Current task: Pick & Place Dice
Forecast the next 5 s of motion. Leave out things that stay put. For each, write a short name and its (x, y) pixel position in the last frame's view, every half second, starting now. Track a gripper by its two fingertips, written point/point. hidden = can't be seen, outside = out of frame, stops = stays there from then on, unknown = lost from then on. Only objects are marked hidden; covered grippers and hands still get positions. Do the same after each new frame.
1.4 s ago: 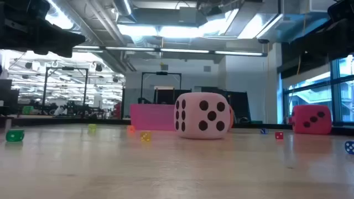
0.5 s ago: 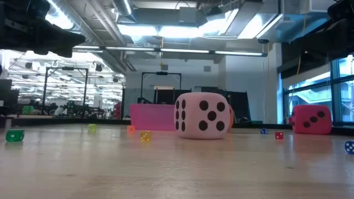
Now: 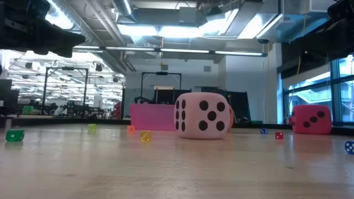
robot's left gripper: (85, 45)/(84, 45) (85, 45)/(84, 45) (85, 45)/(84, 45) (86, 45)/(86, 46) (86, 31)/(86, 31) (88, 23)/(88, 22) (94, 30)/(93, 30) (90, 22)/(94, 17) (83, 9)/(90, 6) (85, 5)/(91, 1) (86, 5)/outside
robot's right gripper: (295, 42)/(295, 42) (295, 42)/(295, 42) (295, 42)/(295, 42) (296, 41)/(296, 41) (297, 32)/(297, 32) (283, 53)/(284, 53) (281, 55)/(293, 59) (277, 31)/(291, 34) (279, 20)/(301, 19) (256, 31)/(273, 33) (267, 75)/(281, 76)

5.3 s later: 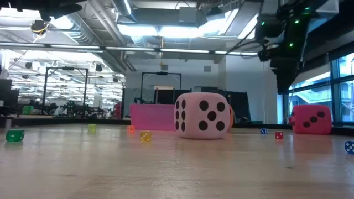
large red plush die: (311, 119) (311, 119) (311, 119) (312, 119) (314, 119) (315, 119) (314, 119) (314, 119) (314, 119) (308, 115) (301, 110)
robot's left gripper: (86, 5)/outside (87, 9)/(92, 3) (89, 15)/(93, 10) (89, 16)/(93, 10) (89, 16)/(93, 10) (89, 16)/(93, 10) (89, 17)/(93, 9) (89, 17)/(93, 9) (89, 17)/(93, 9) (89, 18)/(93, 11) (89, 19)/(93, 13)
robot's right gripper: (281, 94)/(285, 91) (300, 100)/(298, 96) (303, 101)/(305, 99) (309, 108)/(307, 107) (308, 104)/(305, 102) (321, 103)/(314, 103) (315, 103)/(321, 102) (303, 106)/(317, 101) (310, 109)/(327, 104) (306, 113)/(325, 108) (302, 113)/(323, 106)

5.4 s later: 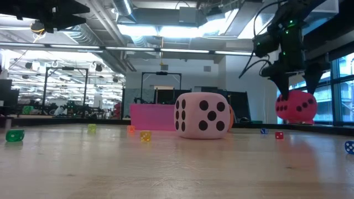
large red plush die: (296, 107) (289, 110) (281, 113) (287, 117) (282, 117) (240, 93) (201, 81) (179, 86) (166, 91) (168, 96) (170, 101)
robot's left gripper: (89, 20)/(93, 12) (89, 20)/(93, 12) (89, 20)/(93, 12) (89, 20)/(93, 13) (89, 20)/(93, 13) (89, 20)/(93, 13) (96, 23)/(98, 18) (117, 39)/(126, 37) (149, 56)/(157, 55) (158, 79)/(168, 82) (149, 87)/(158, 92)
robot's right gripper: (286, 98)/(310, 96) (275, 98)/(297, 96) (267, 97)/(287, 97) (273, 109)/(298, 108) (278, 117)/(303, 114) (236, 91)/(254, 94) (185, 68)/(194, 78) (167, 84)/(175, 87) (167, 89)/(175, 90) (168, 93)/(176, 92) (168, 94)/(175, 92)

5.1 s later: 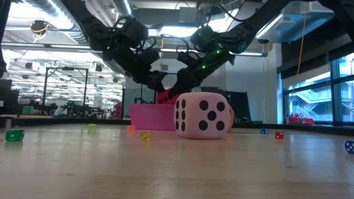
large red plush die: (170, 102) (176, 102) (177, 103) (173, 108) (169, 113) (161, 114) (156, 114) hidden hidden hidden hidden
robot's left gripper: (150, 84)/(160, 88) (161, 83)/(170, 84) (142, 92)/(152, 96) (154, 92)/(162, 94) (163, 93)/(171, 95) (160, 98)/(168, 106) (154, 96)/(162, 104) (158, 91)/(167, 98) (147, 64)/(155, 70) (135, 52)/(145, 53) (139, 51)/(147, 51)
robot's right gripper: (168, 93)/(174, 91) (165, 88)/(171, 86) (164, 87)/(170, 85) (168, 90)/(175, 87) (180, 88)/(188, 86) (181, 104)/(188, 102) (180, 110)/(187, 107) (175, 107)/(181, 107) (188, 84)/(196, 85) (203, 97)/(217, 98) (208, 104)/(223, 104)

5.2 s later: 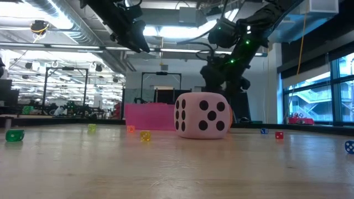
robot's right gripper: (205, 102)/(219, 103) (206, 102)/(222, 102) (203, 107)/(220, 107) (205, 102)/(220, 103) (205, 101)/(221, 101) (207, 101)/(223, 101) (209, 102)/(225, 100) (209, 106)/(226, 106) (206, 104)/(222, 103) (206, 103)/(222, 102) (206, 101)/(223, 100)

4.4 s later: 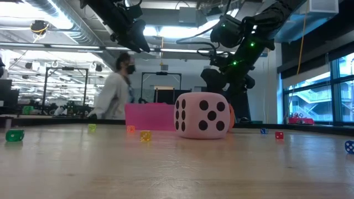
large orange plush die: (218, 117) (218, 117) (217, 117) (217, 117) (217, 117) (217, 117) (219, 116) (216, 101) (196, 91) (175, 88) (173, 99)
robot's left gripper: (139, 51)/(148, 51) (139, 51)/(148, 51) (139, 51)/(148, 51) (139, 51)/(147, 51) (139, 52)/(147, 52) (137, 50)/(146, 50) (136, 52)/(144, 52) (136, 52)/(144, 52) (138, 51)/(145, 51) (154, 54)/(160, 53) (164, 73)/(170, 73)
robot's right gripper: (207, 103)/(223, 101) (206, 102)/(223, 101) (204, 95)/(222, 96) (205, 106)/(225, 105) (207, 113)/(228, 111) (206, 113)/(227, 111) (207, 109)/(226, 107) (205, 94)/(222, 94) (181, 60)/(193, 64) (176, 81)/(182, 82) (174, 93)/(177, 90)

